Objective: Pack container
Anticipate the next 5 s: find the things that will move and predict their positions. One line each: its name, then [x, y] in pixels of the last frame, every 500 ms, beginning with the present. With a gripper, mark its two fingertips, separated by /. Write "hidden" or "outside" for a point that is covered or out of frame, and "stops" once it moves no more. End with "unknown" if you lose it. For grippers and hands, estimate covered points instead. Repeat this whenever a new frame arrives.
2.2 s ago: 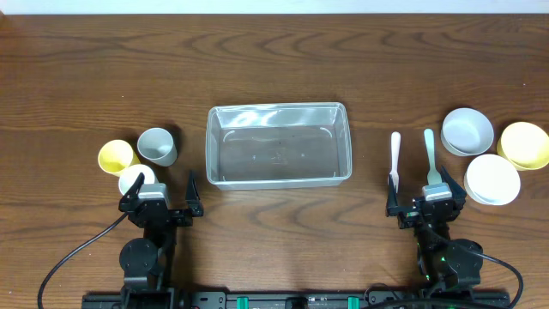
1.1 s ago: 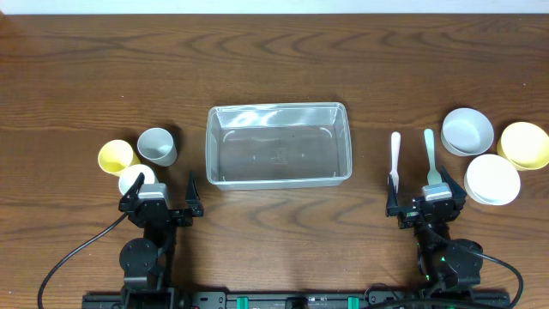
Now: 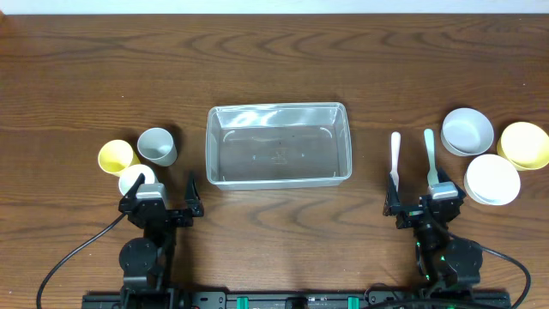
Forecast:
grey cup: [158, 147] [158, 147] [158, 147] [158, 147] [158, 147] [158, 147] [157, 148] [161, 147] [188, 140] [216, 133] [236, 128]
robot's left gripper: [140, 179]/[185, 173] [128, 178]/[176, 168] [121, 145]/[172, 133] [147, 138]/[190, 130] [148, 147]/[188, 139] [158, 150]/[182, 145] [169, 148]/[171, 147] [169, 143]/[170, 142] [215, 114]/[216, 114] [244, 129]/[245, 130] [246, 130]/[246, 131]
robot's right gripper: [389, 175]/[435, 168] [389, 168]/[434, 163] [380, 160]/[423, 158] [377, 168]/[419, 167] stops

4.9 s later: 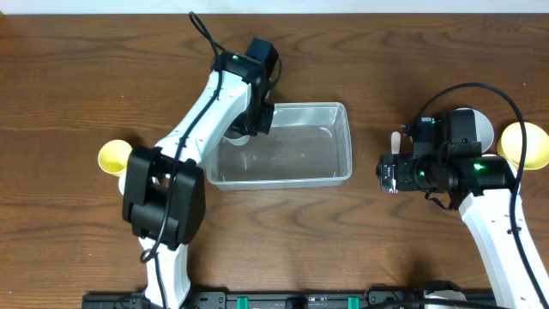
grey cup: [238, 128] [228, 130] [226, 130] [226, 130] [226, 130] [226, 130] [226, 130] [226, 130] [226, 130] hidden hidden
white cup: [140, 183] [140, 183] hidden hidden [140, 183] [141, 184] [143, 185] [143, 188] [158, 164] [198, 147] [222, 151]
robot's left gripper: [247, 130]/[248, 131] [233, 127]/[241, 129] [225, 128]/[246, 133] [117, 134]/[150, 124] [135, 178]/[162, 167] [143, 188]/[169, 176] [152, 188]/[163, 183] [157, 185]/[158, 185] [165, 170]/[165, 170] [219, 145]/[220, 145] [236, 153]/[237, 153]

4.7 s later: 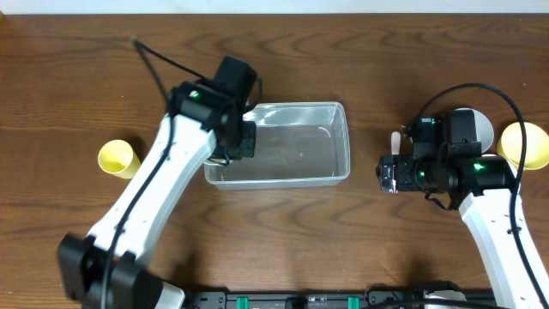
white cup: [219, 148] [224, 153] [226, 159] stops
yellow cup: [119, 159] [119, 159] [119, 159] [119, 159] [119, 159] [119, 159] [119, 159] [119, 159] [119, 162] [127, 150] [191, 144]
robot's left gripper: [231, 149]/[232, 149] [239, 154]/[239, 154] [239, 160]/[240, 160] [233, 161]/[244, 163] [221, 150]/[239, 153] [123, 123]/[158, 115] [104, 148]/[133, 135] [121, 163]/[148, 152] [134, 161]/[138, 160] [138, 149]/[139, 149] [238, 133]/[238, 134]

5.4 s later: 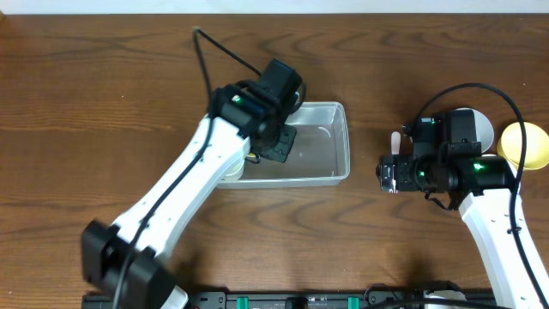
robot's left gripper: [270, 145]/[270, 145] [277, 140]/[277, 141] [262, 144]/[263, 144] [259, 143]/[266, 146] [256, 143]/[268, 148] [253, 143]/[269, 150] [232, 124]/[260, 134] [128, 126]/[162, 116] [134, 137]/[165, 126] stops
robot's right gripper: [377, 170]/[419, 169] [377, 171]/[419, 170] [377, 171]/[419, 170] [377, 171]/[419, 171] [377, 171]/[419, 171] [377, 171]/[419, 171] [376, 168]/[418, 169] [434, 106]/[485, 116] [442, 120]/[486, 130] [434, 132]/[469, 140] [439, 138]/[451, 140]

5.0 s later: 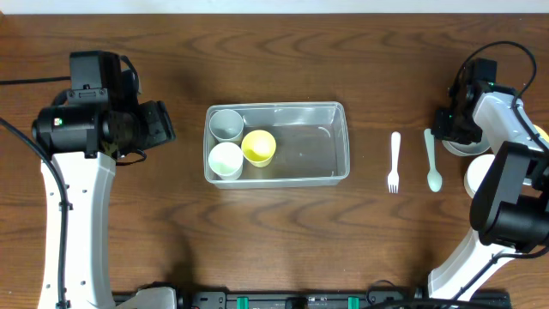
grey bowl: [467, 132] [460, 125] [445, 112] hidden [319, 128] [311, 137] [309, 142] stops
robot's right gripper: [439, 138]/[451, 140] [445, 138]/[445, 138] [415, 110]/[415, 110] [327, 109]/[327, 109] [303, 145]/[303, 145] [297, 152]/[304, 144] [297, 150]/[308, 139] [399, 91]/[433, 98] [488, 136]/[516, 164] [468, 165]/[491, 190] [464, 176]/[475, 187]

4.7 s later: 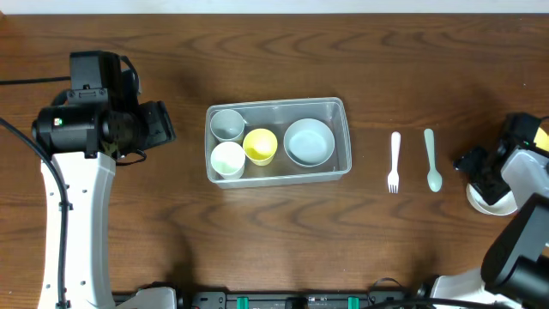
white bowl: [495, 189] [489, 191] [459, 174] [384, 130] [339, 121] [315, 136] [309, 141] stops
robot's right gripper: [464, 170]/[486, 194] [465, 178]/[471, 184] [458, 157]/[458, 157] [360, 123]/[360, 123] [300, 146]/[300, 146] [295, 158]/[297, 153] [292, 161]/[301, 145] [362, 103]/[394, 98] [488, 117]/[518, 136] [497, 127]/[524, 145] [491, 145]/[503, 152]

